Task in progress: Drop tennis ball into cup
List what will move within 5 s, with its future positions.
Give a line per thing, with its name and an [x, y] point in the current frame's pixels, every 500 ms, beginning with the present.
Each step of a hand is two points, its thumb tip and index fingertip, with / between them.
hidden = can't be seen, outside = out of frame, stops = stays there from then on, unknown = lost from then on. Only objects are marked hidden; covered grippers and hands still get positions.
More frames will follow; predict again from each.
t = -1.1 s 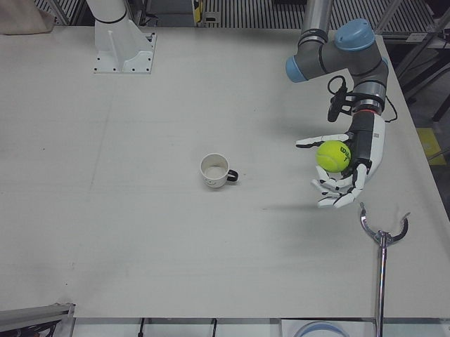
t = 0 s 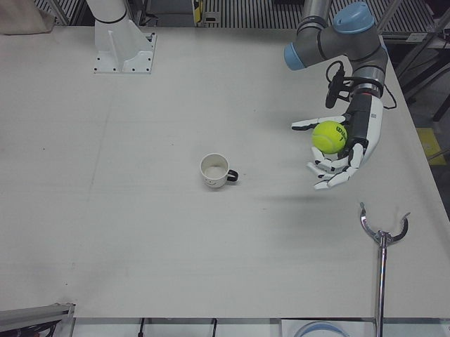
yellow tennis ball: [329, 137] [277, 137] [252, 142] [229, 145] [214, 147] [211, 149] [208, 151] [207, 153] [208, 158] [215, 167] [215, 167]
five-fingered robot hand: [292, 127]/[328, 185] [249, 124]/[262, 180] [229, 128]/[232, 183] [210, 129]/[206, 183] [198, 131]/[190, 183] [196, 133]/[187, 184] [195, 135]/[185, 185] [194, 137]/[185, 188] [193, 139]/[186, 191] [195, 140]/[192, 195] [206, 132]/[210, 195]

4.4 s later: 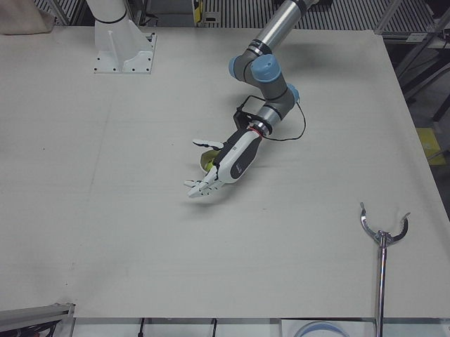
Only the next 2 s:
five-fingered robot hand: [193, 141]/[189, 194] [204, 133]/[207, 195] [216, 126]/[225, 196] [227, 134]/[244, 208] [238, 147]/[263, 225]

